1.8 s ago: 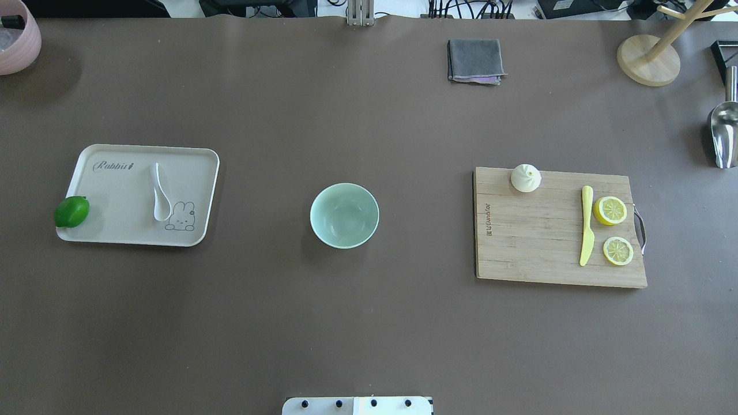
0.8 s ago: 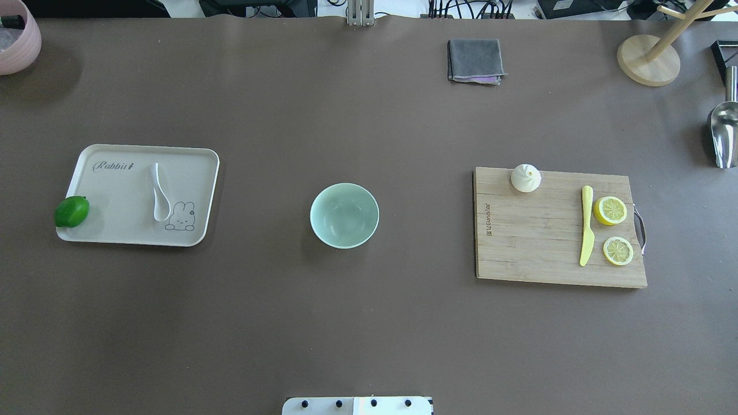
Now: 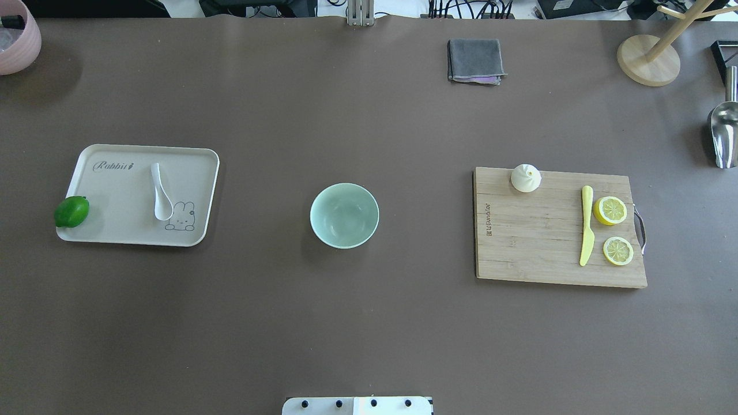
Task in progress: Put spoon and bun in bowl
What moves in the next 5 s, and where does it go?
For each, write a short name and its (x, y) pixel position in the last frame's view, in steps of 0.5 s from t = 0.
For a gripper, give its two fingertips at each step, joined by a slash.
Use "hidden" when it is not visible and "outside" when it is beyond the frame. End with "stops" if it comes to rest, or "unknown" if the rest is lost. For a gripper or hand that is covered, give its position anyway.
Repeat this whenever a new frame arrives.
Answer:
white ceramic spoon: (160, 195) (160, 195) (160, 195) (160, 195) (160, 195) (160, 195) (160, 195) (160, 195) (156, 198) (170, 191) (197, 176)
robot's left gripper: outside outside outside outside/(17, 121) (49, 134)/(90, 132) (99, 155)/(140, 152) (126, 174)/(167, 169) (141, 180)/(181, 175) (152, 182)/(171, 180) (153, 178)/(161, 177) (184, 148)/(192, 146)
robot's right gripper: outside outside outside outside outside (728, 143)/outside (702, 140)/outside (681, 135)/(720, 129) (668, 131)/(707, 126) (661, 130)/(701, 126) (619, 140)/(658, 136)

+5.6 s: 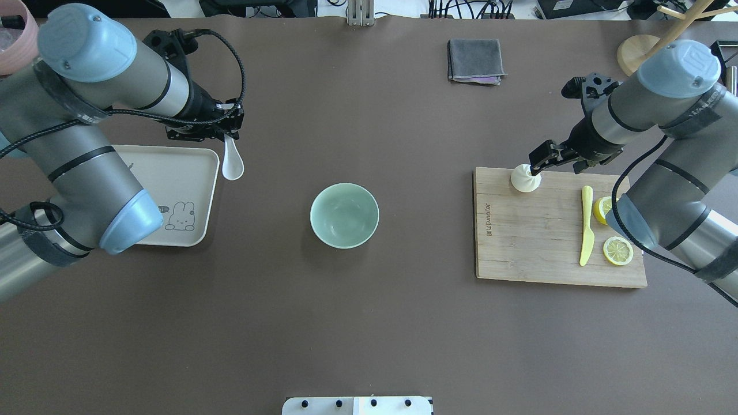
white ceramic spoon: (232, 158) (270, 165) (289, 176) (301, 183) (317, 186) (327, 192) (335, 199) (342, 207) stops
white steamed bun: (526, 178) (526, 178) (526, 178) (525, 175) (523, 164) (499, 158) (470, 153) (440, 149) (401, 174) (360, 215) (347, 225)
robot's left gripper: (227, 138)/(235, 135) (268, 147)/(275, 145) (284, 155)/(292, 152) (294, 161)/(302, 159) (309, 163)/(316, 161) (329, 173)/(337, 170) (329, 176)/(345, 172) (305, 164)/(349, 153) (201, 114)/(247, 116) (131, 100)/(179, 109) (120, 101)/(168, 110)
robot's right gripper: (535, 170)/(574, 168) (523, 179)/(562, 176) (517, 176)/(556, 172) (517, 180)/(548, 177) (521, 169)/(533, 168) (515, 145)/(524, 145) (503, 135)/(509, 135) (454, 140)/(460, 141) (402, 172)/(408, 172) (362, 213)/(369, 213) (350, 225)/(356, 225)

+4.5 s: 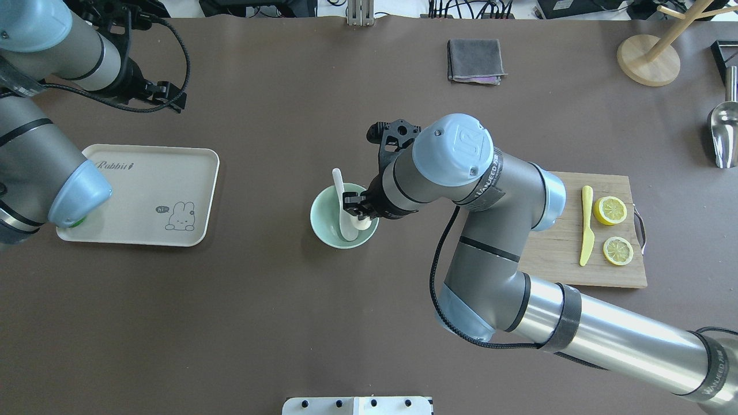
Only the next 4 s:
white steamed bun: (360, 214) (347, 225) (339, 227) (336, 227) (336, 227) (335, 226) stops
robot's left gripper: (132, 100)/(179, 109) (120, 101)/(169, 110) (116, 105)/(164, 114) (115, 104)/(163, 113) (55, 111)/(106, 124) outside outside outside outside
robot's right gripper: (363, 213)/(369, 213) (350, 225)/(356, 225) (334, 216)/(366, 217) (391, 196)/(437, 195) (517, 193)/(561, 181) (666, 164)/(708, 149) outside outside outside

